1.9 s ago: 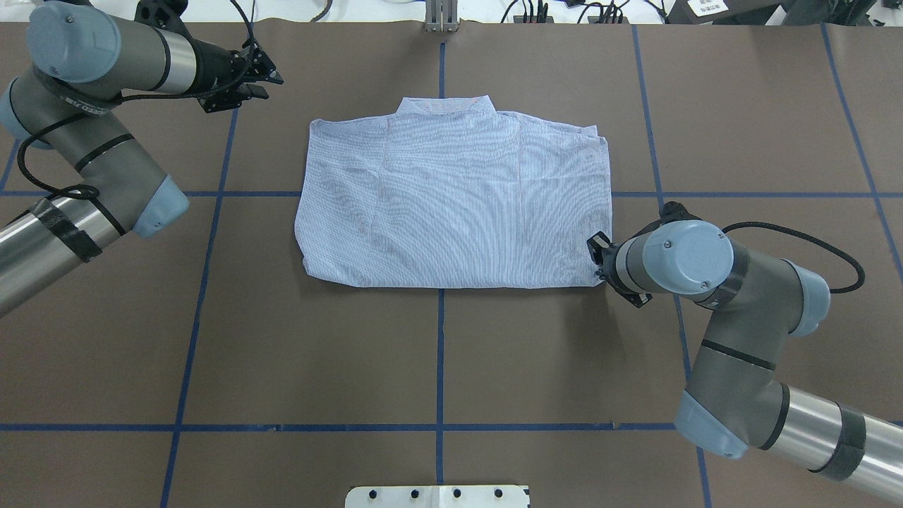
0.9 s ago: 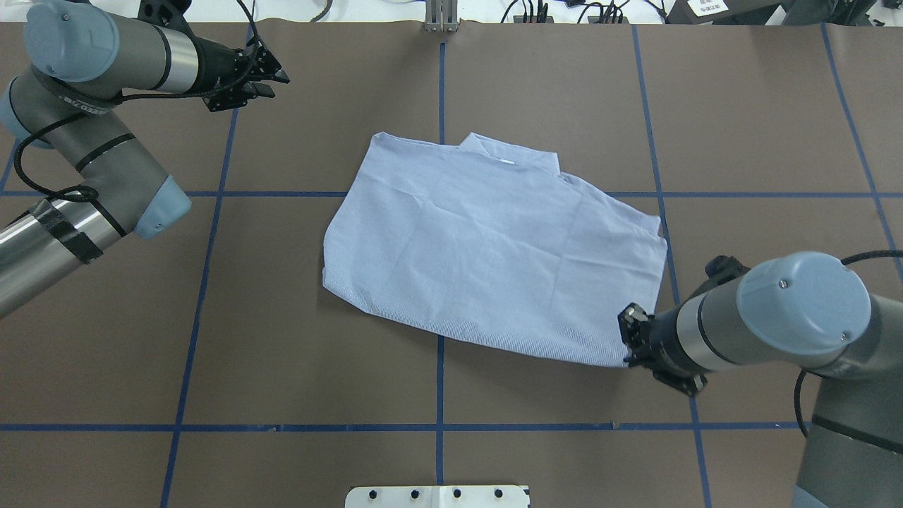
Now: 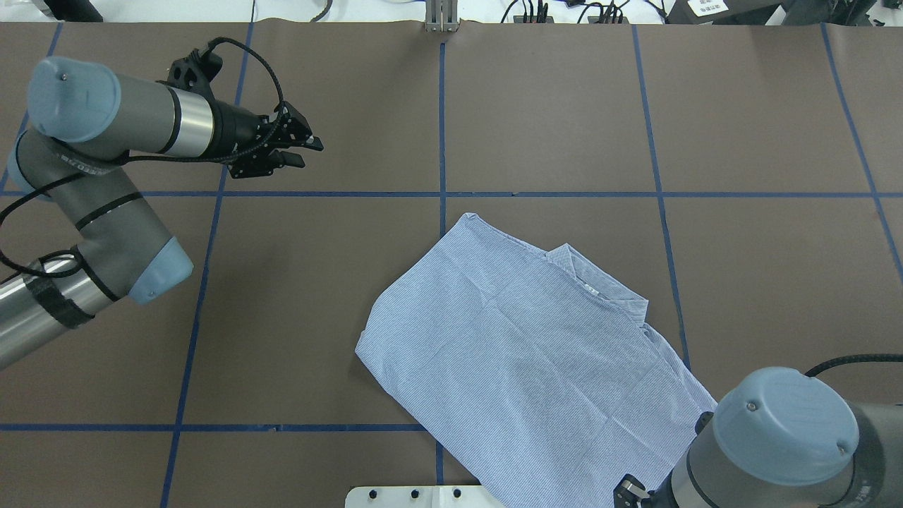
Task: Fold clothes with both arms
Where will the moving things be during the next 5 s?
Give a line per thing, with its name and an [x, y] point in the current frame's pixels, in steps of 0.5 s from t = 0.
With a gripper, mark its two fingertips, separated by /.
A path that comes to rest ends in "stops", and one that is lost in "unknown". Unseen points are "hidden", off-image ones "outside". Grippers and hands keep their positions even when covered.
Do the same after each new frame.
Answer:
light blue striped shirt: [539, 378] [539, 378] [539, 378] [534, 373] [526, 365] [496, 343] [441, 275] [430, 260] stops
robot's left gripper: [303, 196]/[321, 180] [325, 282]/[347, 269] [348, 337]/[372, 326] [354, 344]/[372, 336] [356, 328]/[357, 328] [335, 246]/[335, 246] [330, 130]/[330, 130] [333, 86]/[341, 84] [285, 72]/[309, 62] [270, 71]/[293, 61] [268, 73]/[291, 63]
robot's right gripper: [620, 503]/outside [582, 303]/[627, 356] [587, 241]/[631, 289] [585, 237]/[629, 284] [585, 238]/[629, 285] [586, 238]/[629, 285] [586, 236]/[629, 282] [564, 220]/[605, 264] [514, 256]/[554, 299] [491, 309]/[529, 352] [495, 341]/[529, 386]

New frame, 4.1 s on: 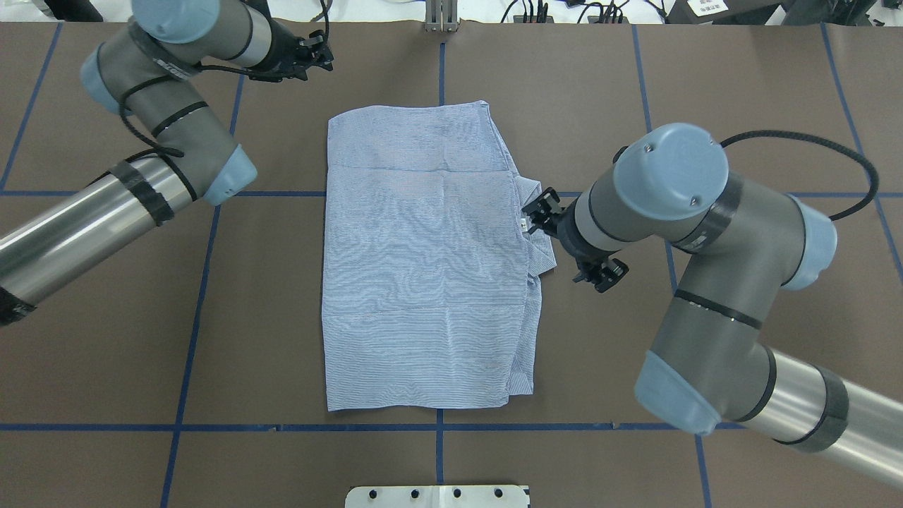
light blue striped shirt: [429, 258] [429, 258] [429, 258] [429, 258] [429, 258] [429, 258] [430, 263] [432, 270] [434, 278] stops
robot's left gripper: [281, 71]/[304, 61] [269, 72]/[293, 62] [268, 73]/[292, 63] [268, 73]/[291, 62] [266, 73]/[289, 63] [261, 77]/[285, 67] [261, 80]/[284, 69] [288, 183]/[308, 166] [310, 350]/[330, 331] [316, 413]/[337, 394] [316, 433]/[338, 415]
robot's right gripper: [507, 265]/[547, 309] [492, 314]/[529, 357] [496, 343]/[529, 389] [497, 356]/[529, 403] [497, 366]/[526, 409] [505, 381]/[513, 393] [506, 385]/[506, 386] [510, 399]/[510, 400] [511, 412]/[511, 412] stops

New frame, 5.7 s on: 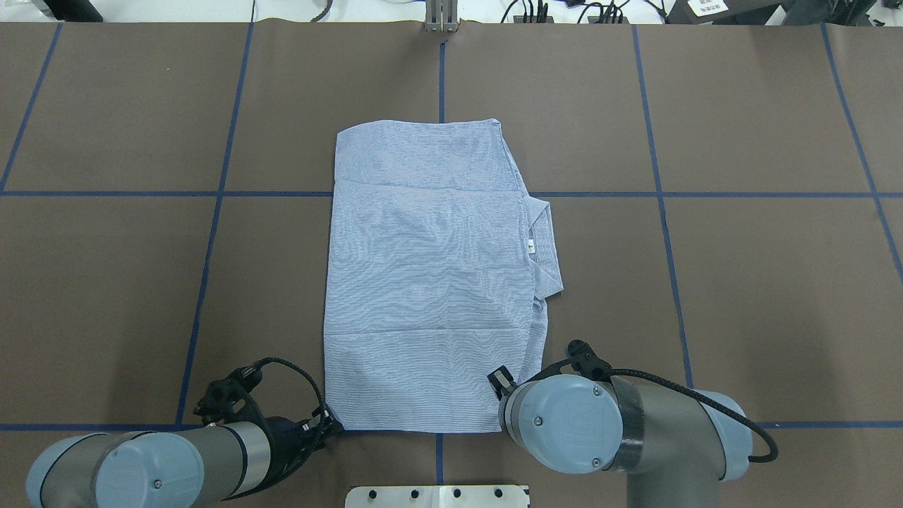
light blue striped shirt: [435, 279] [435, 279] [436, 279] [436, 259] [435, 230] [432, 209] [430, 194] [433, 176] [427, 173] stops
robot's left gripper: [322, 440]/[340, 425] [332, 433]/[335, 431] [336, 431]/[336, 430] [346, 408]/[346, 408] [351, 251]/[351, 251] [335, 145]/[335, 145] [340, 124]/[340, 124] [346, 113]/[346, 113] [318, 95]/[342, 78] [289, 100]/[330, 77] [201, 103]/[247, 103]
robot's right gripper: [512, 410]/[512, 411] [512, 410]/[512, 410] [513, 410]/[513, 410] [518, 383]/[519, 383] [527, 275]/[527, 275] [522, 184]/[523, 184] [504, 151]/[504, 151] [505, 133]/[506, 134] [506, 78]/[532, 105] [536, 58]/[574, 90] [661, 63]/[708, 85]

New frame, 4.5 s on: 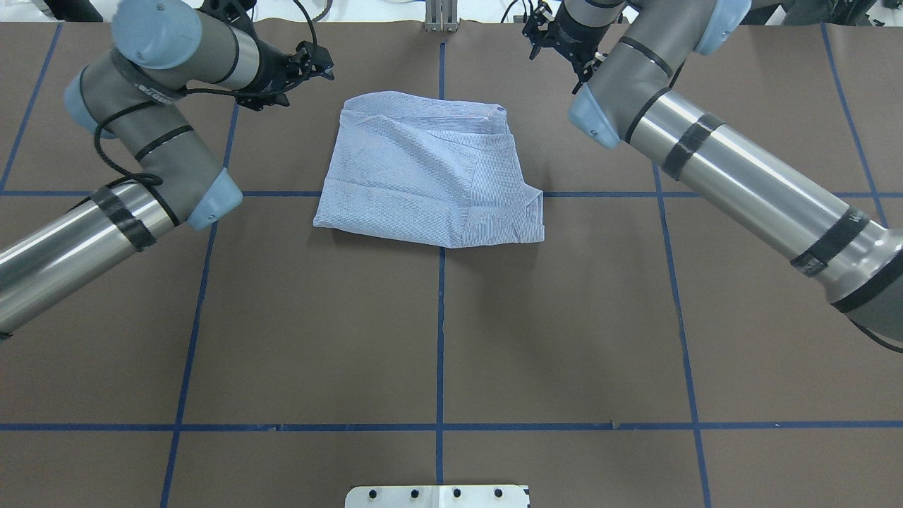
robot's left gripper: [288, 100]/[329, 77] [199, 103]/[245, 103] [53, 86]/[101, 107] outside outside outside outside outside outside stops
robot's right gripper: [537, 58]/[576, 89] [664, 63]/[711, 85] [823, 90]/[879, 100] outside outside outside outside outside outside stops

